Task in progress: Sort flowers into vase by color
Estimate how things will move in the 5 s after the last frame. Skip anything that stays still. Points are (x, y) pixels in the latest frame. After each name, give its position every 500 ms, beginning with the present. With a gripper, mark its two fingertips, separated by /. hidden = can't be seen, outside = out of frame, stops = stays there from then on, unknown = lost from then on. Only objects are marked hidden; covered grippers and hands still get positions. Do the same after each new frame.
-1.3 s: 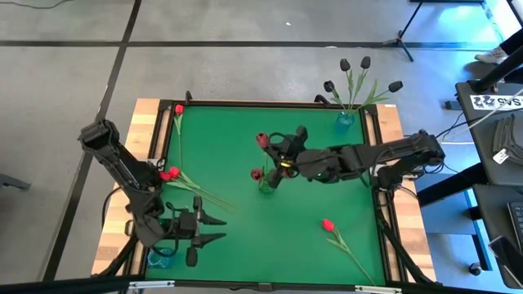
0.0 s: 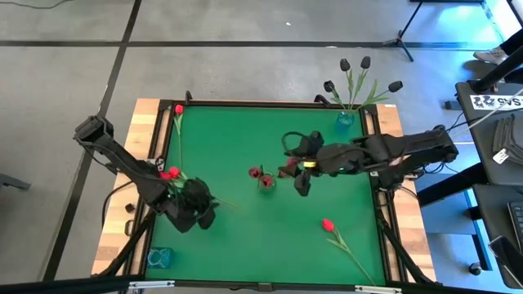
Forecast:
bright red tulip: (195, 186) (200, 185) (205, 184) (210, 183) (214, 182) (215, 181) (214, 177) (200, 194) (181, 215) (168, 232) (170, 228)
bright red tulip: (188, 188) (188, 188) (188, 188) (188, 188) (190, 187) (188, 190) (178, 196) stops
robot's left gripper: (216, 199)/(219, 204) (192, 176)/(198, 177) (180, 179)/(187, 178) (197, 169)/(203, 168) (200, 172)/(206, 171) (208, 167)/(211, 167) (223, 161)/(223, 161) (189, 220)/(189, 220) (181, 224)/(181, 225) (174, 235)/(174, 235) (179, 224)/(179, 224)
robot's right gripper: (279, 168)/(285, 155) (295, 176)/(303, 160) (299, 207)/(307, 191) (298, 209)/(306, 192) (297, 213)/(304, 196) (297, 213)/(304, 196) (296, 217)/(303, 200) (294, 220)/(301, 203) stops

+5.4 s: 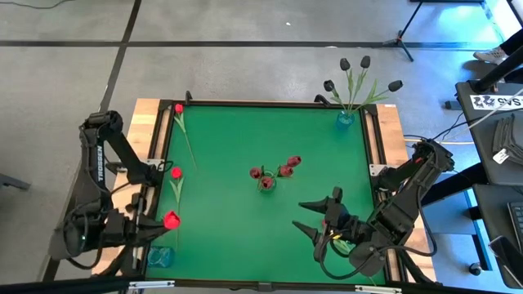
bright red tulip: (165, 229) (167, 233) (169, 232) (167, 237) (164, 244) (160, 249) (151, 252) (151, 248) (151, 244) (148, 241) (144, 238)
blue glass vase: (160, 257) (160, 257) (160, 257) (160, 257) (160, 257) (160, 257) (159, 258) (156, 262) (152, 266) stops
robot's left gripper: (171, 225)/(171, 226) (173, 233)/(173, 233) (176, 226)/(176, 227) (179, 232)/(178, 232) (162, 245)/(161, 247) (166, 249)/(163, 256) (151, 256)/(149, 261) (157, 249)/(155, 253) (159, 243)/(159, 249) (149, 249)/(151, 255) (137, 247)/(140, 252)

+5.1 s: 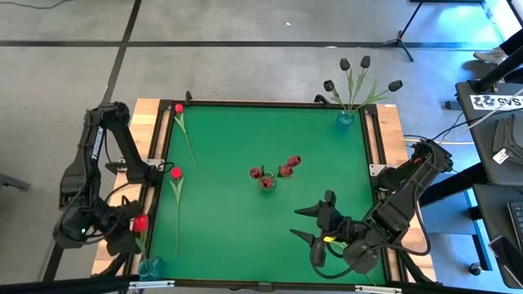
bright red tulip: (143, 238) (140, 243) (141, 249) (145, 255) (145, 255) (145, 255) (145, 255) (145, 255) (145, 255) (145, 255) hidden
bright red tulip: (177, 198) (177, 198) (177, 198) (177, 198) (177, 198) (177, 198) (177, 198) (177, 198) (183, 198) (198, 193) (183, 243)
robot's left gripper: (138, 245)/(140, 251) (126, 251)/(130, 256) (119, 251)/(123, 257) (134, 212)/(137, 219) (167, 190)/(169, 198) (171, 178)/(179, 181) (179, 182)/(188, 184) (177, 184)/(186, 186) (184, 185)/(186, 186) (205, 186)/(205, 186) (206, 220)/(206, 220)
robot's right gripper: (290, 230)/(295, 212) (290, 231)/(295, 214) (290, 232)/(295, 214) (290, 230)/(295, 213) (286, 224)/(292, 207) (288, 230)/(293, 213) (286, 244)/(290, 226) stops

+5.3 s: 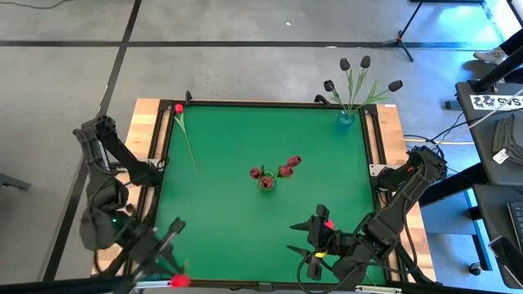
bright red tulip: (175, 273) (163, 275) (150, 277) (141, 278) (143, 276) (145, 274) (145, 274) (148, 272) (152, 280) (152, 286) (150, 287)
robot's left gripper: (184, 277)/(184, 278) outside (150, 284)/(150, 284) (145, 284)/(144, 285) (149, 283)/(148, 283) (151, 283)/(150, 283) (152, 283)/(151, 284) (153, 280)/(152, 282) (156, 276)/(151, 284) (158, 267)/(153, 276) (140, 268)/(133, 277)

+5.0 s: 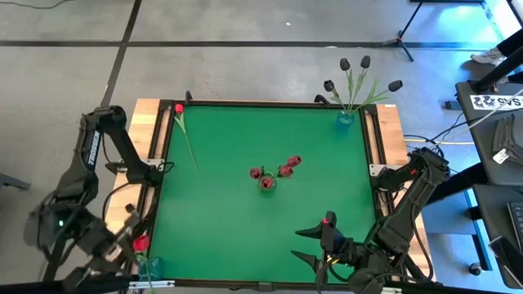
bright red tulip: (183, 128) (183, 128) (183, 128) (183, 128) (183, 128) (183, 128) (183, 128) (183, 128) (184, 128) (190, 130) (201, 141)
robot's left gripper: (140, 268)/(133, 277) (178, 188)/(175, 196) (199, 179)/(199, 184) (210, 160)/(214, 163) (199, 154)/(204, 155) (188, 148)/(193, 148) (177, 145)/(184, 144) (180, 128)/(187, 125) (180, 133)/(188, 130) (187, 133)/(187, 132) (218, 137)/(219, 137)
robot's right gripper: (291, 251)/(296, 234) (255, 251)/(259, 232) (235, 288)/(234, 267) outside/(238, 276) outside/(269, 283) (279, 267)/(282, 249) (298, 218)/(305, 204) (315, 185)/(324, 173) (316, 173)/(325, 162) (316, 175)/(326, 163) (311, 178)/(321, 166)

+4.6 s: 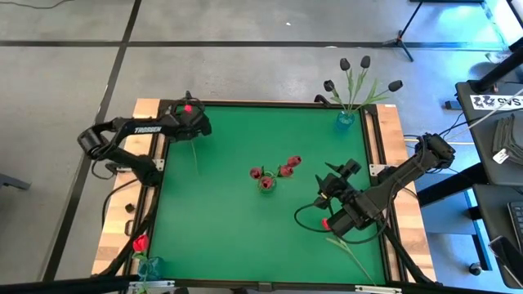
bright red tulip: (191, 130) (203, 144) (202, 165) (149, 215) (119, 240) (103, 250) (96, 260) (106, 260) (119, 254) (135, 243) (146, 236)
green glass vase: (266, 184) (266, 184) (266, 184) (266, 184) (266, 184) (266, 184) (266, 184) (260, 187) (250, 199) (246, 205) (245, 207)
dark red tulip: (266, 181) (266, 181) (266, 181) (266, 181) (265, 181) (263, 181) (255, 182) (243, 194) (213, 218) (205, 224) (205, 224)
dark red tulip: (258, 176) (258, 176) (258, 176) (258, 176) (258, 175) (257, 174) (252, 174) (237, 188) (210, 208) (203, 215) (203, 216)
dark red tulip: (279, 175) (279, 175) (279, 175) (279, 175) (276, 174) (271, 173) (262, 176) (246, 187) (216, 230) (208, 241) (208, 241)
dark red tulip: (286, 167) (286, 167) (286, 167) (286, 167) (283, 167) (278, 167) (262, 170) (243, 182) (221, 232) (214, 244) (213, 244)
robot's left gripper: (190, 133)/(191, 133) (224, 143)/(224, 143) (202, 175)/(202, 175) (151, 223)/(151, 223) (123, 239)/(123, 239) (102, 243)/(101, 243) (111, 262)/(110, 263) (117, 260)/(116, 260) (125, 255)/(124, 256) (137, 248)/(136, 248) (149, 239)/(149, 240)
robot's right gripper: (316, 175)/(326, 164) (309, 178)/(318, 166) (302, 179)/(312, 167) (296, 164)/(307, 156) (288, 154)/(300, 147) (280, 157)/(291, 151) (270, 165)/(281, 159) (265, 166)/(275, 156) (268, 173)/(279, 163) (243, 205)/(247, 191) (238, 207)/(236, 185)

